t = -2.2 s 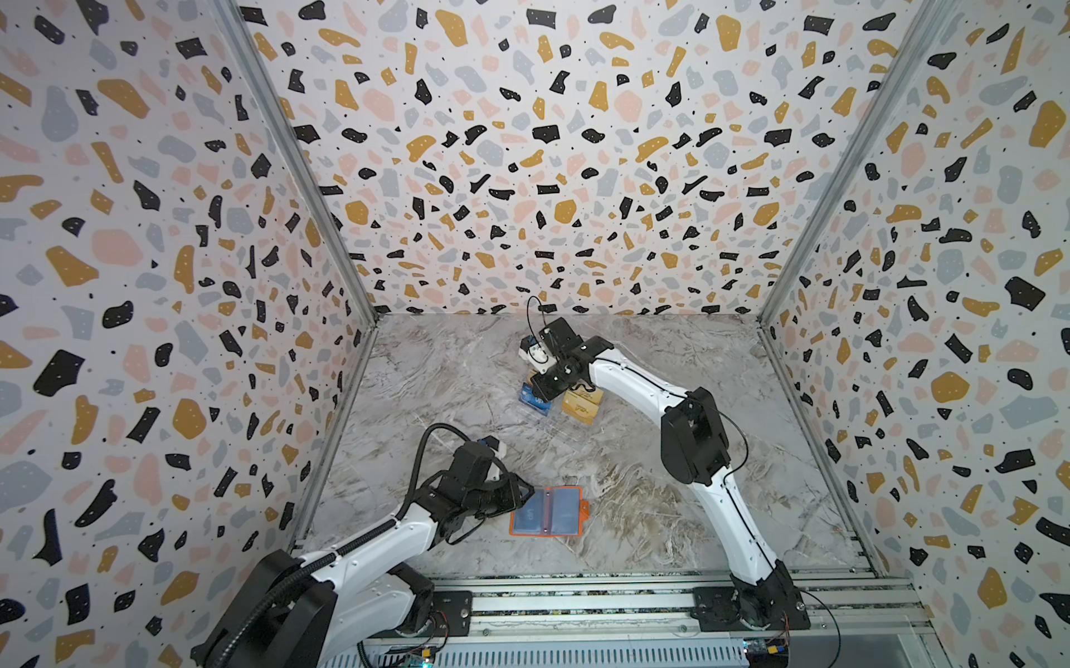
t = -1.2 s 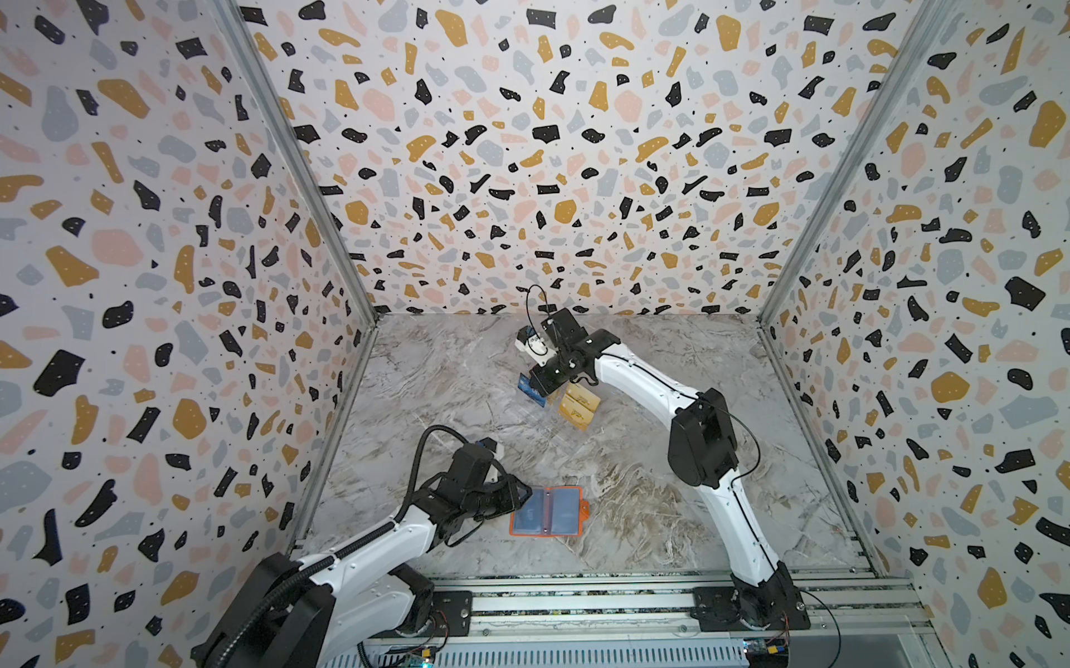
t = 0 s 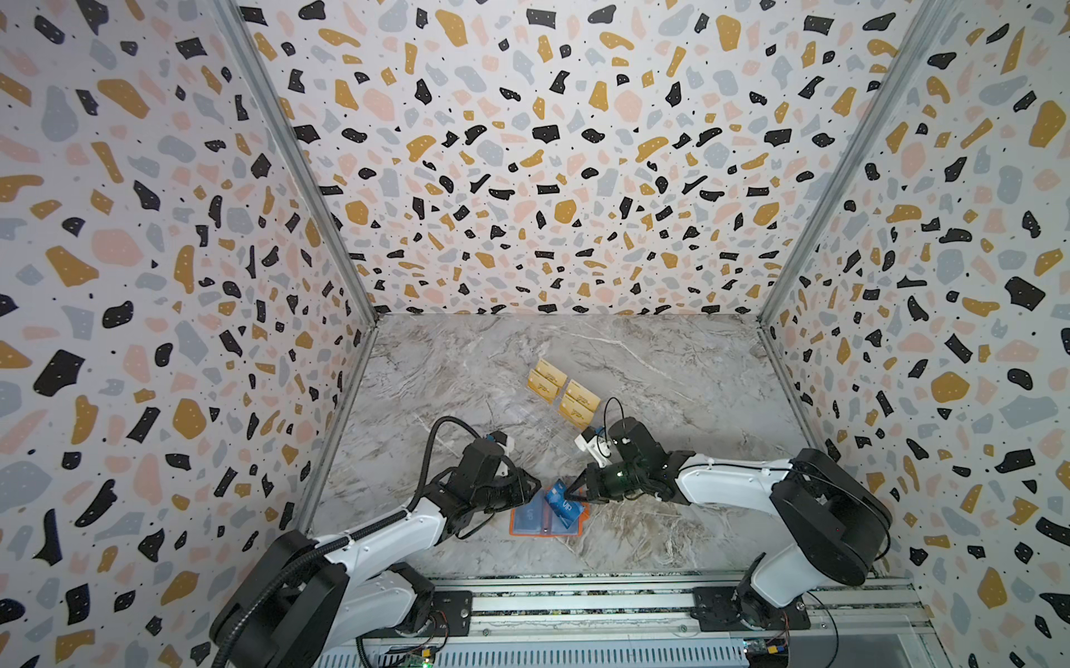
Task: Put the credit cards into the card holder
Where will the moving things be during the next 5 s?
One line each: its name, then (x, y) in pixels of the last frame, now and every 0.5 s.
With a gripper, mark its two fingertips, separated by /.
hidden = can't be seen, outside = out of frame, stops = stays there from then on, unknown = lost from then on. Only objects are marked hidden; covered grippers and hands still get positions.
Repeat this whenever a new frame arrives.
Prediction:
blue credit card: (563, 506) (560, 506) (561, 509) (562, 511) (561, 510) (560, 509) (554, 508) (547, 506) (539, 506) stops
robot's left gripper: (531, 487)/(540, 484) (530, 493)/(534, 492) (526, 499)/(530, 497) (525, 499)/(529, 498) (525, 499)/(530, 498) (525, 499)/(530, 498) (525, 499)/(530, 498) (524, 502)/(529, 500) stops
robot's right gripper: (565, 496)/(565, 496) (561, 498)/(562, 498) (565, 505)/(565, 505) (564, 504)/(564, 504) (563, 502)/(563, 502) (562, 503)/(563, 503) (557, 501)/(558, 501) (550, 501)/(550, 501) (543, 499)/(543, 499) stops

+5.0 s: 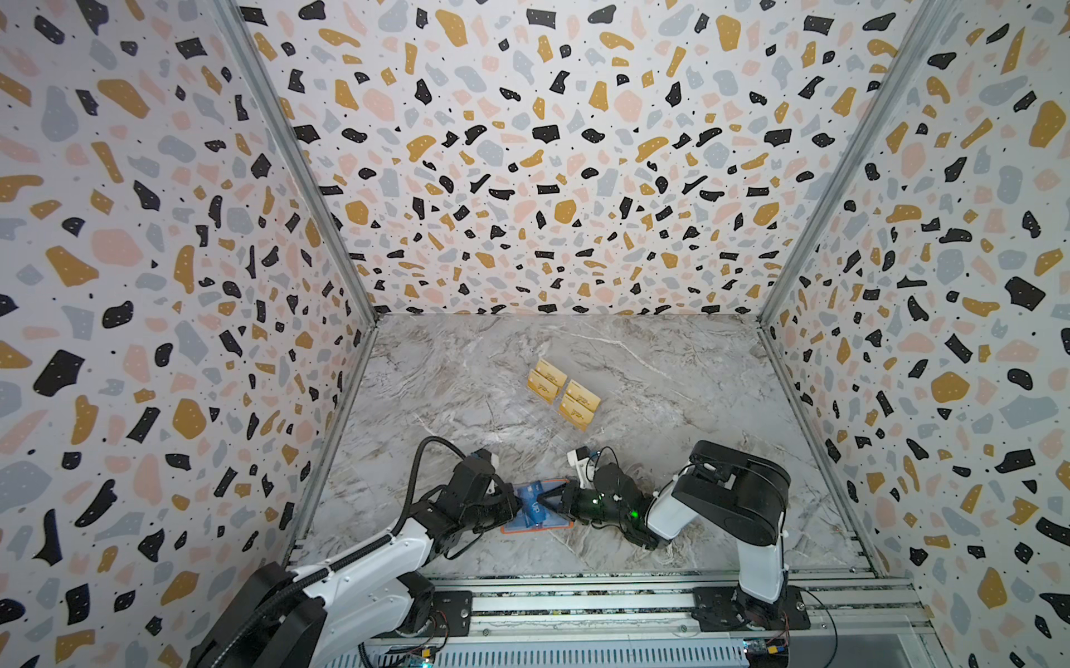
robot's left gripper: (521, 503)/(521, 502) (499, 497)/(508, 493) (505, 503)/(506, 503) (509, 504)/(509, 504) (512, 506)/(512, 506) (514, 507)/(514, 507) (516, 505)/(516, 505) (501, 508)/(511, 504) (505, 509)/(510, 506) stops
robot's right gripper: (538, 498)/(539, 498) (539, 497)/(539, 497) (539, 497)/(539, 497) (531, 499)/(539, 502) (529, 503)/(551, 505) (524, 512)/(547, 510) (518, 515)/(542, 510) (516, 513)/(540, 508) (529, 507)/(552, 503) (526, 513)/(547, 508) (522, 520)/(541, 514)

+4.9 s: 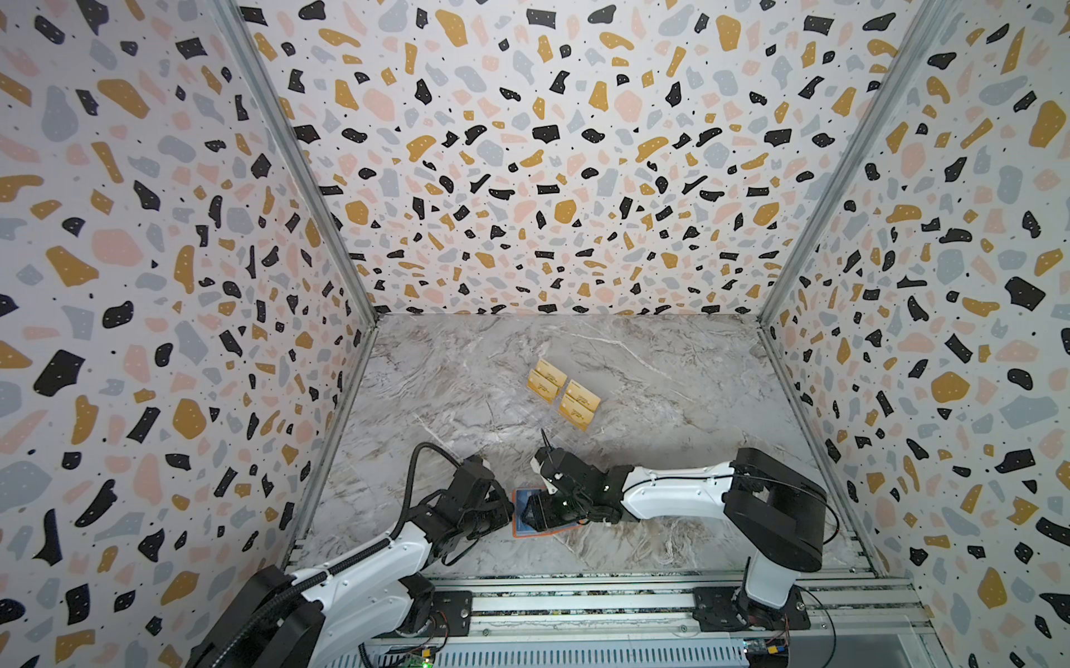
robot's left gripper: (511, 509)/(514, 508) (503, 499)/(513, 495) (540, 495)/(552, 491) (558, 497)/(570, 493) (557, 507)/(570, 504) (562, 512)/(571, 510) (567, 511)/(568, 511) (565, 506)/(565, 505) (565, 504)/(565, 504) (557, 505)/(570, 499) (529, 493)/(539, 488)
robot's right gripper: (522, 519)/(541, 514) (531, 497)/(549, 493) (569, 502)/(575, 500) (576, 503)/(580, 501) (575, 500)/(580, 499) (575, 499)/(579, 497) (580, 485)/(584, 484) (583, 494)/(586, 494) (580, 505)/(583, 505) (566, 508)/(568, 507) (556, 512)/(558, 512)

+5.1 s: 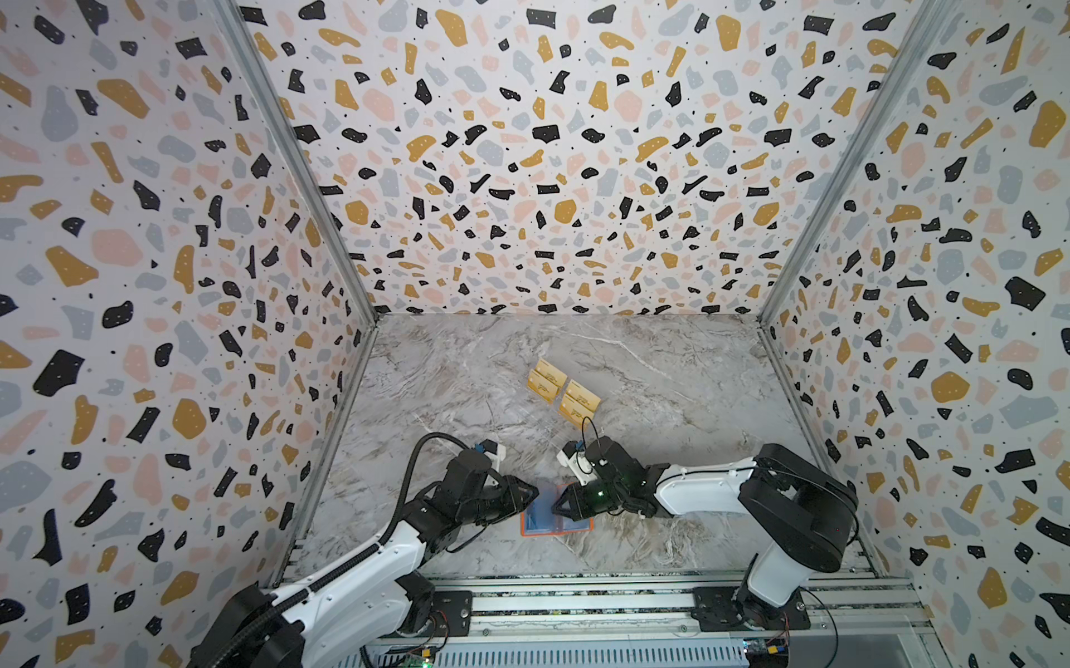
yellow credit card: (577, 411) (577, 411) (577, 411) (577, 411) (577, 411) (577, 411) (576, 410) (574, 408) (572, 404) (575, 454) (568, 500)
robot's right gripper: (553, 510)/(555, 509) (544, 509)/(546, 509) (550, 488)/(552, 488) (566, 399)/(572, 398) (573, 406)/(580, 403) (570, 410)/(575, 407) (569, 405)/(570, 404) (569, 412)/(569, 412) (566, 400)/(566, 400) (575, 432)/(575, 432) (564, 499)/(564, 499)

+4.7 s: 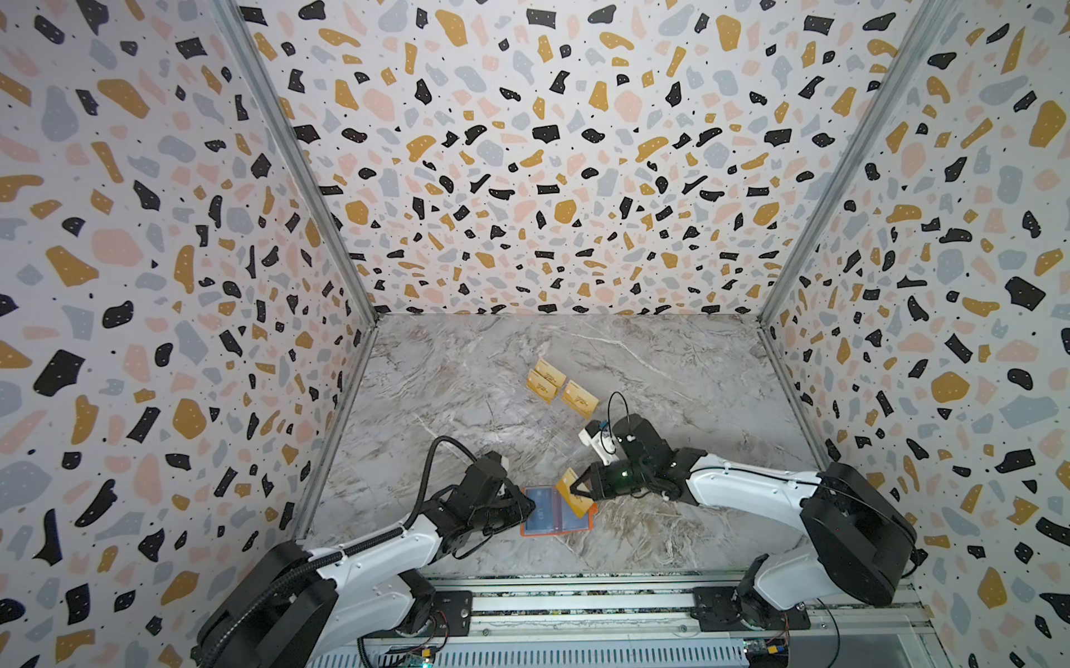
yellow credit card: (573, 493) (565, 504) (570, 508) (569, 508) (563, 507) (558, 505) (553, 504) stops
robot's left gripper: (529, 508)/(534, 505) (529, 508)/(534, 506) (529, 508)/(534, 506) (529, 508)/(535, 506) (529, 508)/(535, 506) (531, 511)/(531, 511) (531, 511)/(531, 511) (531, 511)/(531, 511) (531, 513)/(531, 513) (519, 509)/(526, 506) (497, 508)/(511, 502)
robot's right gripper: (572, 488)/(572, 488) (562, 500)/(563, 500) (570, 508)/(570, 508) (567, 507)/(567, 507) (562, 504)/(562, 504) (555, 502)/(555, 503) (549, 501)/(549, 501) (548, 498)/(548, 498) (542, 496)/(542, 496) (536, 494)/(544, 497) (527, 496)/(547, 496)

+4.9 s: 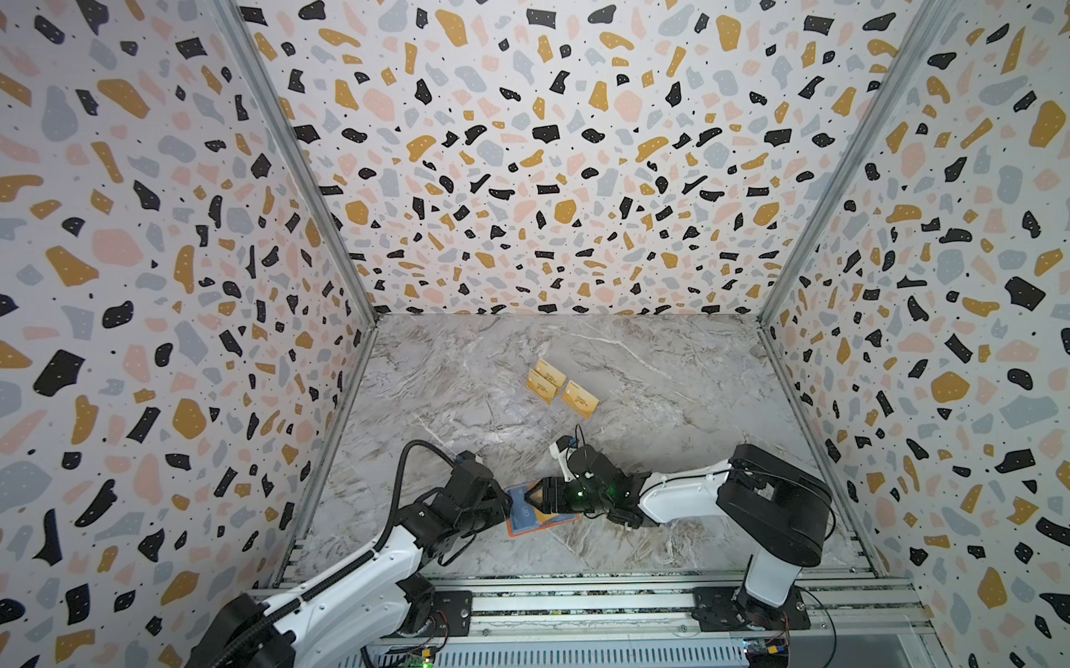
orange card holder with blue sleeves: (542, 506) (543, 506) (545, 506) (553, 504) (561, 503) stops
robot's left gripper: (497, 507)/(511, 500) (509, 510)/(520, 504) (513, 508)/(522, 503) (518, 510)/(521, 508) (518, 511)/(521, 510) (520, 507)/(525, 505) stops
robot's right gripper: (527, 495)/(546, 495) (527, 502)/(549, 499) (520, 501)/(543, 499) (531, 504)/(559, 496) (538, 504)/(568, 494) (549, 498)/(581, 489) (545, 508)/(575, 499) (534, 508)/(563, 503) (525, 507)/(552, 502) (539, 496)/(565, 492) (534, 510)/(560, 504)

